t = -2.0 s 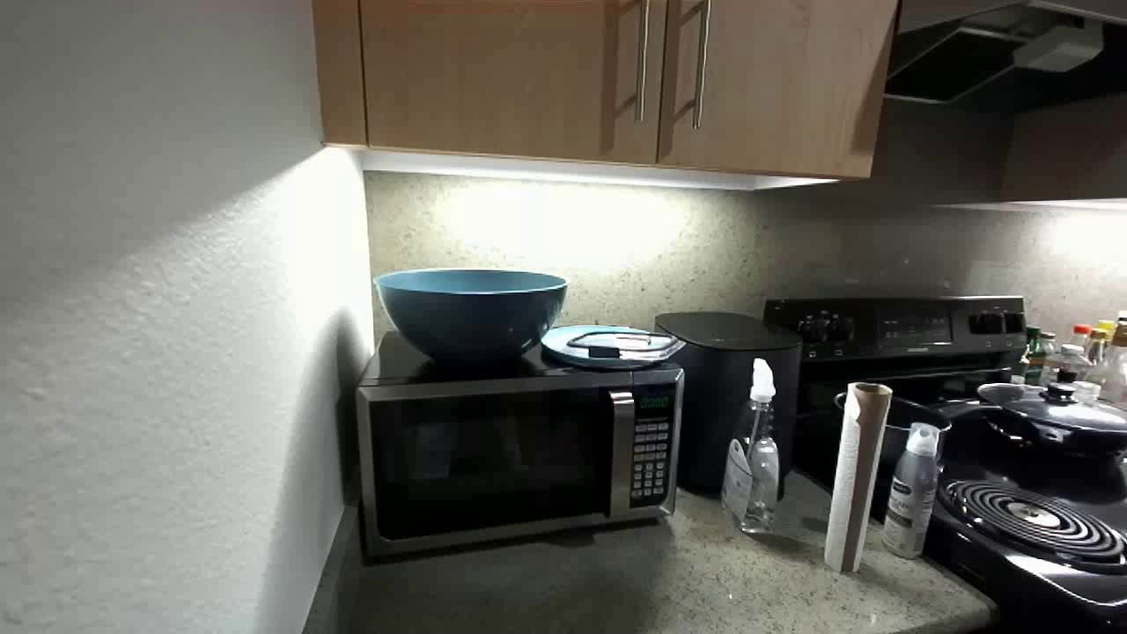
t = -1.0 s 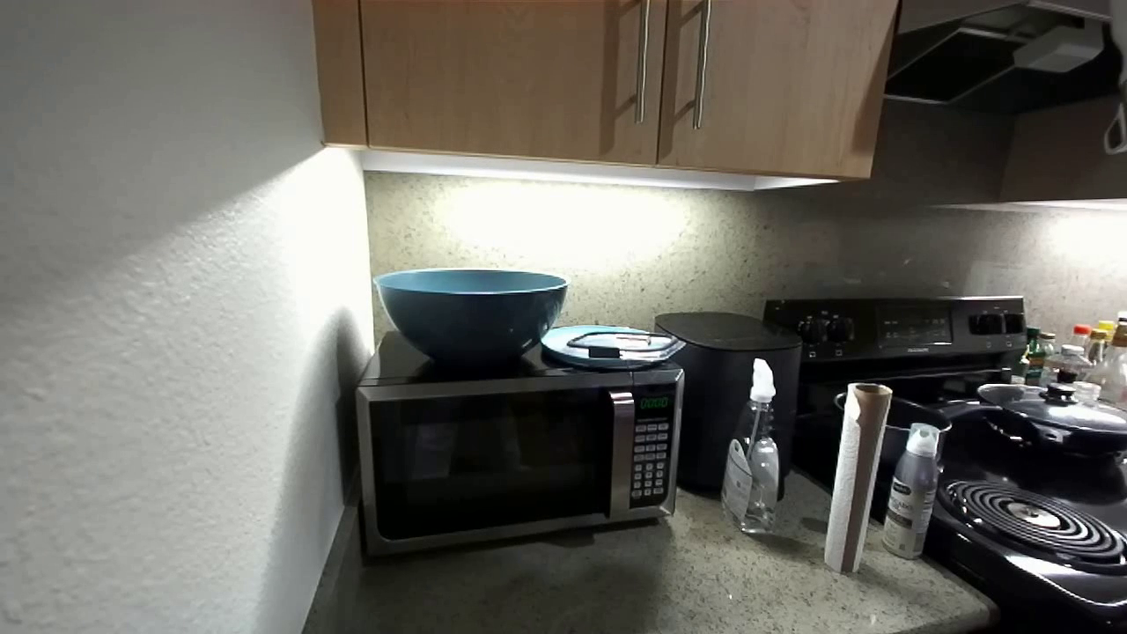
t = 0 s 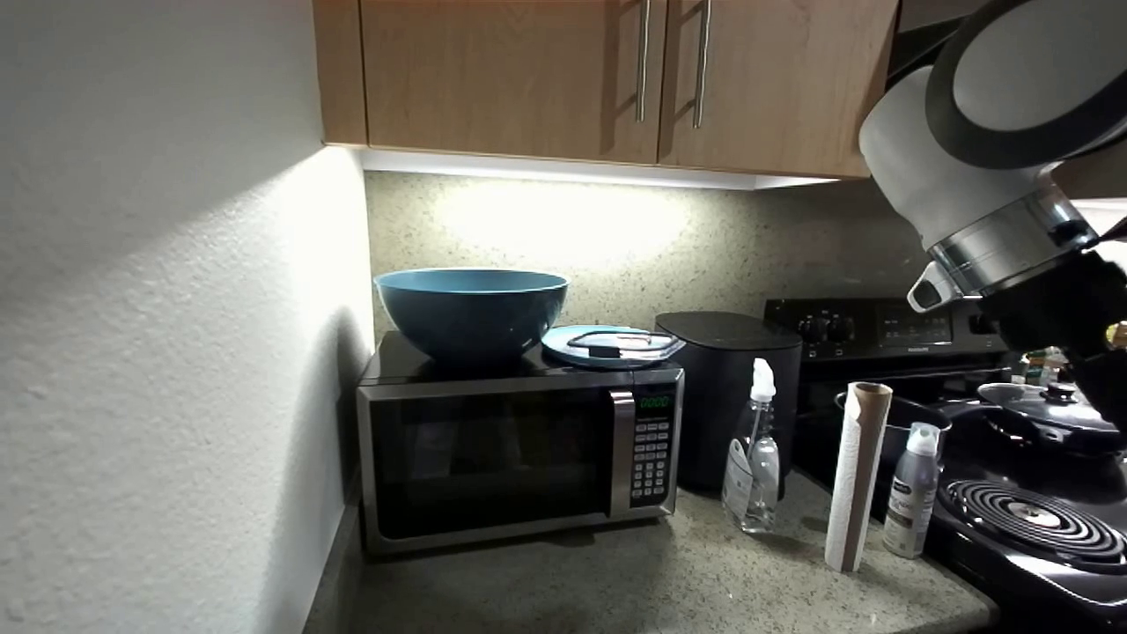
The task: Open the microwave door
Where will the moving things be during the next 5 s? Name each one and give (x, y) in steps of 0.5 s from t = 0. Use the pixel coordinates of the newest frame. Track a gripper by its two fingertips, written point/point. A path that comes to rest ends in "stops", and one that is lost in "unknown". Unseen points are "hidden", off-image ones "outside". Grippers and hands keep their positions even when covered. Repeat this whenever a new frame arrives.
gripper: outside (1050, 450)/(1059, 490) (840, 434)/(825, 471) (808, 453)/(795, 497) (737, 420)/(712, 457) (714, 435)/(691, 474) (671, 443)/(647, 484) (630, 400)/(602, 436) (628, 408)/(600, 445) (624, 412)/(607, 433) (626, 426)/(615, 440)

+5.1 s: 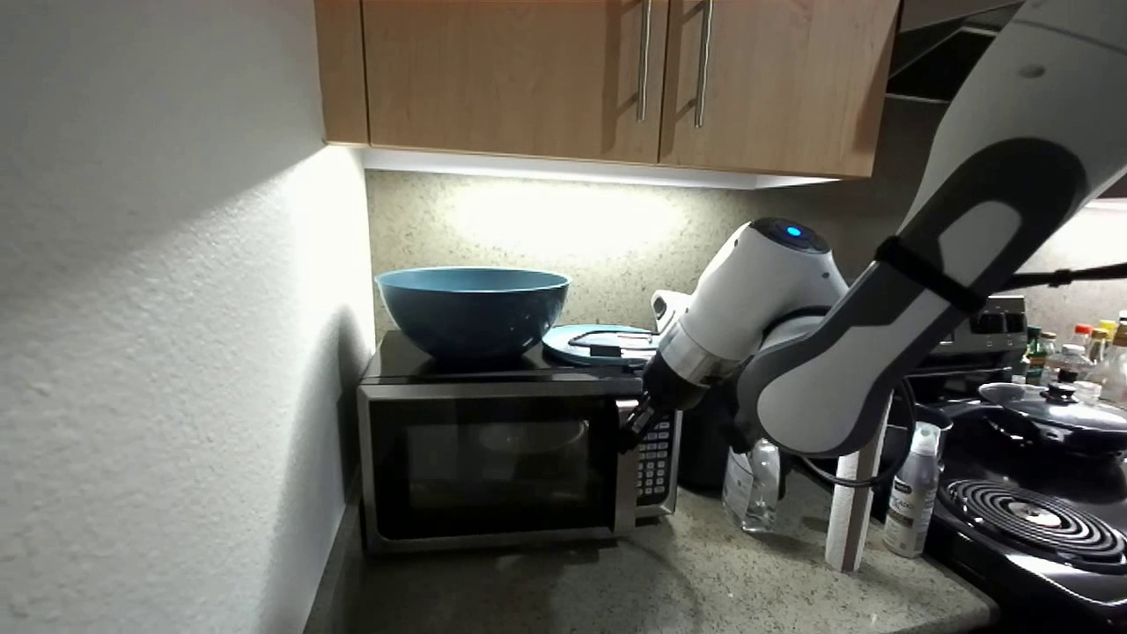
gripper: (631, 435)/(620, 449) (713, 519)/(712, 520) (725, 519)/(717, 530) (725, 519)/(717, 530) (725, 519)/(717, 530) (725, 519)/(717, 530) (725, 519)/(717, 530) (725, 519)/(717, 530) (725, 518)/(717, 530) (717, 452)/(697, 482) (699, 432)/(672, 468)

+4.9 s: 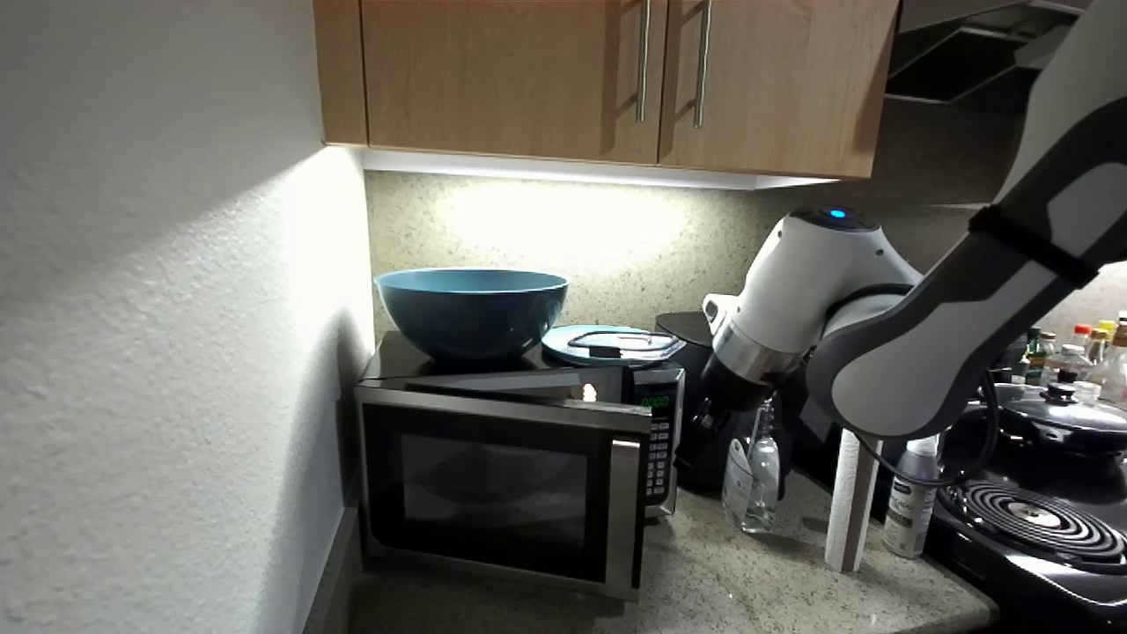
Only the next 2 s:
black and silver microwave door: (498, 488) (498, 488) (485, 511) (445, 528) (410, 535)
gripper: (708, 430)/(681, 467) (686, 419)/(660, 455) (666, 463)/(641, 503) (654, 580)/outside (656, 578)/(631, 632)

